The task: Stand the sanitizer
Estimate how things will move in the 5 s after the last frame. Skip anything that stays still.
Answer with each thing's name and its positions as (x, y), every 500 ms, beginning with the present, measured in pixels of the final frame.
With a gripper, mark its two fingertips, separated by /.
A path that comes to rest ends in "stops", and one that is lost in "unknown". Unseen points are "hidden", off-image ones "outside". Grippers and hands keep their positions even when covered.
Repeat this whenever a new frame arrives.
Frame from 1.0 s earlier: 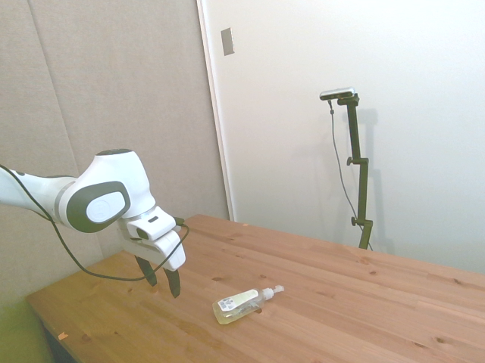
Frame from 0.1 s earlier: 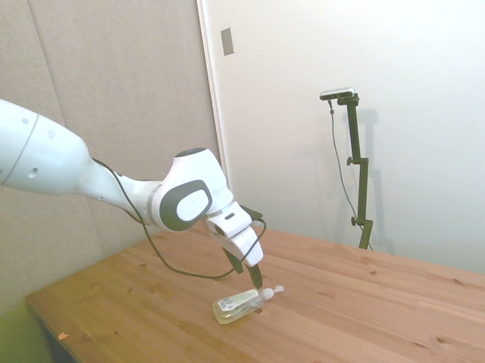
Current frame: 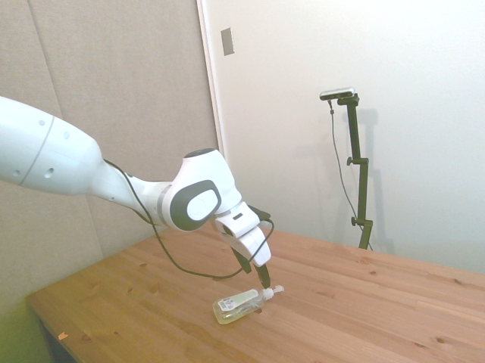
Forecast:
clear sanitizer pump bottle: (243, 305) (243, 305) (243, 305) (244, 305) (245, 307) (249, 297) (255, 265) (269, 258) (276, 256) (277, 257) (271, 258)
gripper: (265, 283)/(248, 270) (284, 291)/(268, 277) (285, 304)/(269, 288) (287, 304)/(273, 290) (286, 301)/(278, 293) (281, 279)/(280, 278) (271, 229)/(271, 229) (274, 218)/(273, 218) (281, 226)/(281, 226) (276, 225)/(276, 225) (270, 228)/(269, 227)

